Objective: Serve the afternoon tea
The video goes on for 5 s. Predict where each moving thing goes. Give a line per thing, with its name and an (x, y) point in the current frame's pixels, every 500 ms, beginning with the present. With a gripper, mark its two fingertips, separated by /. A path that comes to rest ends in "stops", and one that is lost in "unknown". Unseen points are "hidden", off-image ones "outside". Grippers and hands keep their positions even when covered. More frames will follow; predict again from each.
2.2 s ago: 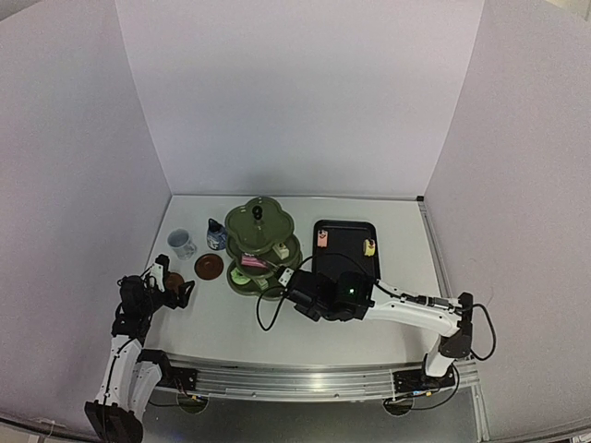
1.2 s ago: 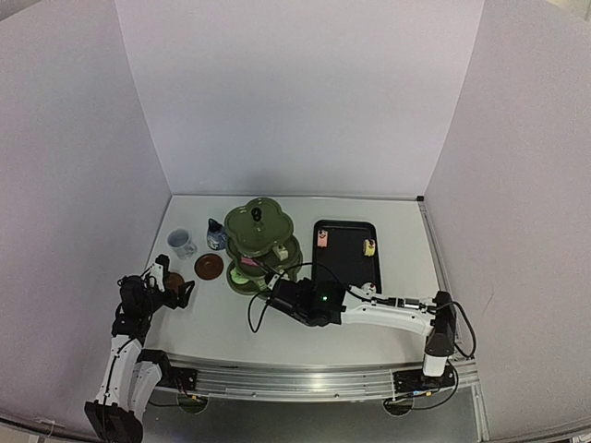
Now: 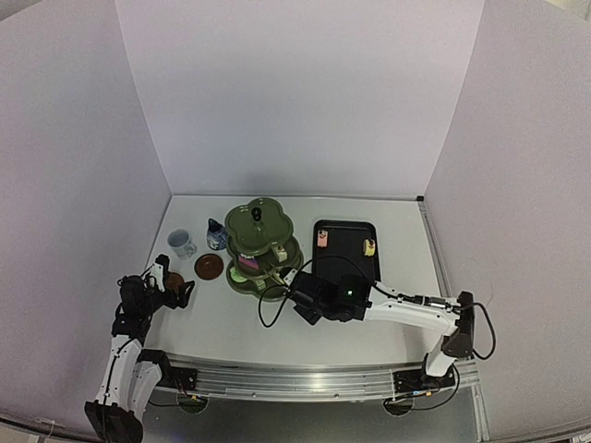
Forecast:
pink roll cake: (322, 238) (322, 238) (322, 238) (322, 238) (322, 238) (323, 238) (324, 238) (324, 238) (325, 238) (324, 225) (288, 186)
metal tongs: (285, 277) (324, 274) (345, 261) (339, 255) (334, 254) (332, 254) (333, 253) (334, 252) (334, 251) (336, 242) (319, 210)
right gripper: (288, 284)/(295, 276) (326, 283)/(334, 276) (346, 270)/(354, 264) (338, 264)/(347, 259) (333, 262)/(342, 258) (331, 262)/(340, 258) (332, 261)/(341, 257) (334, 260)/(344, 256) (335, 260)/(343, 255) (338, 251)/(345, 247) (327, 224)/(334, 217)

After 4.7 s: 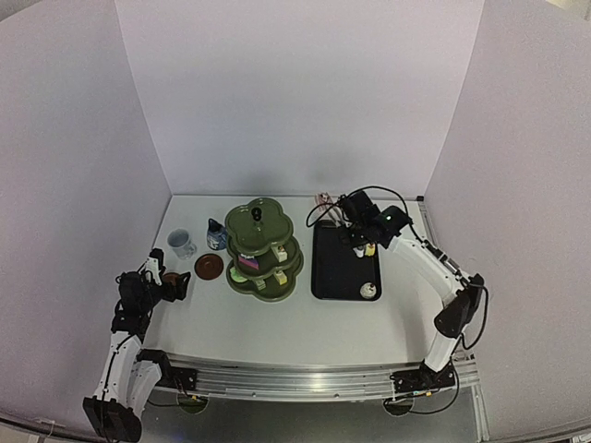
pink roll cake: (322, 201) (265, 176) (264, 198) (265, 201) (265, 204) stops
metal tongs: (341, 224) (304, 200) (302, 217) (304, 219) (305, 222) (307, 224) (332, 228) (380, 230) (381, 248) (380, 253) (378, 254)
right gripper: (344, 235)/(351, 231) (316, 216)/(322, 209) (313, 230)/(319, 222) (314, 232)/(320, 225) (316, 235)/(322, 227) (317, 237)/(323, 229) (340, 240)/(348, 233) (380, 239)/(391, 236) (380, 257)/(391, 253) (379, 261)/(390, 257) (378, 262)/(388, 259)

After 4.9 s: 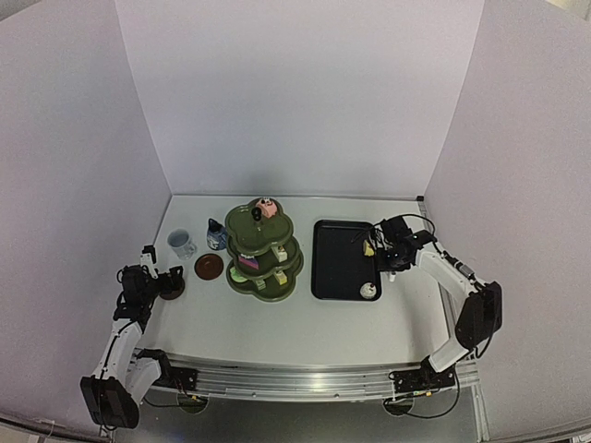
yellow roll cake: (369, 247) (368, 247) (358, 219) (314, 194) (251, 196) (235, 215) (237, 219) stops
metal tongs: (379, 254) (378, 256) (373, 235) (342, 217) (288, 221) (263, 238) (261, 243) (262, 244) (263, 241) (263, 244) (265, 239)
right gripper: (378, 262)/(388, 258) (378, 264)/(386, 262) (375, 245)/(382, 242) (346, 231)/(354, 227) (297, 238)/(304, 232) (270, 252)/(276, 246) (267, 255)/(274, 250) (267, 257)/(274, 250) (268, 255)/(277, 248) stops

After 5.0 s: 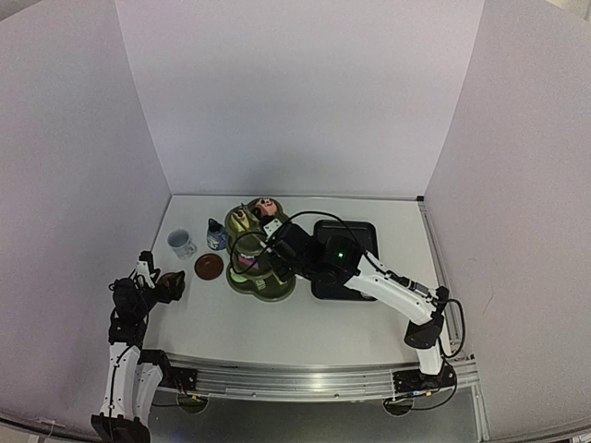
metal tongs: (265, 239) (266, 238) (273, 232) (338, 204) (369, 252) (377, 271) (377, 275) (378, 277) (377, 278) (369, 306) (368, 316)
right gripper: (269, 254)/(278, 246) (270, 253)/(279, 245) (278, 247)/(288, 240) (338, 219)/(349, 215) (367, 262)/(378, 259) (375, 281)/(386, 278) (375, 285)/(386, 281) (376, 287)/(387, 283) (373, 288)/(389, 284) (369, 288)/(397, 286) (368, 305)/(396, 304)

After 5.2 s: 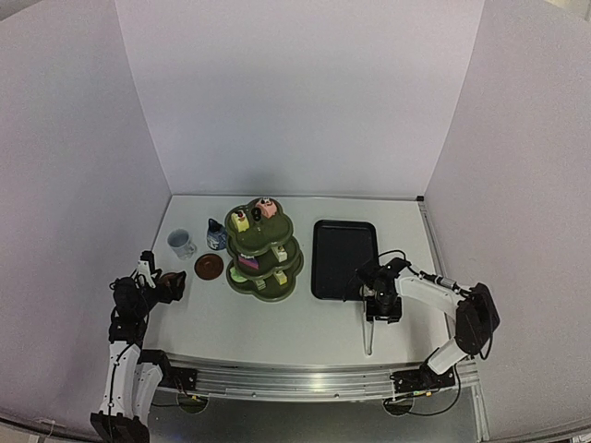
white round cake: (368, 291) hidden hidden hidden hidden (350, 253) (324, 243) (288, 231) (276, 231) stops
metal tongs: (368, 318) (368, 318) (367, 318) (366, 316) (365, 307) (362, 282) (343, 261) (316, 248) (301, 247) (297, 247) (295, 247)
right gripper: (368, 313)/(395, 313) (359, 325)/(383, 325) (361, 327)/(374, 327) (362, 325)/(371, 325) (362, 317)/(370, 315) (362, 294)/(370, 292) (345, 276)/(353, 272) (323, 264)/(330, 259) (307, 261)/(315, 256) (302, 261)/(310, 255) (299, 260)/(307, 254)

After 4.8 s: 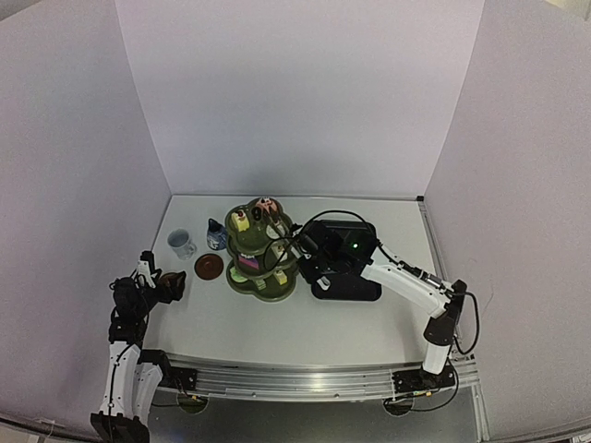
metal tongs: (295, 247) (294, 247) (294, 246) (294, 244) (294, 242) (295, 239) (296, 235) (319, 226) (357, 213) (372, 239) (366, 266)
left gripper: (149, 251)/(186, 272) (150, 251)/(186, 272) (165, 248)/(188, 266) (167, 244)/(190, 263) (168, 242)/(191, 262) (169, 243)/(192, 263) (170, 243)/(192, 264) (169, 244)/(192, 264) (168, 246)/(191, 265) (168, 249)/(191, 268) (168, 251)/(191, 269)
right gripper: (300, 260)/(307, 255) (298, 260)/(307, 254) (296, 259)/(307, 253) (296, 257)/(307, 251) (297, 255)/(307, 249) (298, 252)/(308, 246) (300, 250)/(310, 244) (320, 242)/(331, 237) (354, 229)/(365, 227) (368, 251)/(378, 250) (363, 276)/(373, 275)

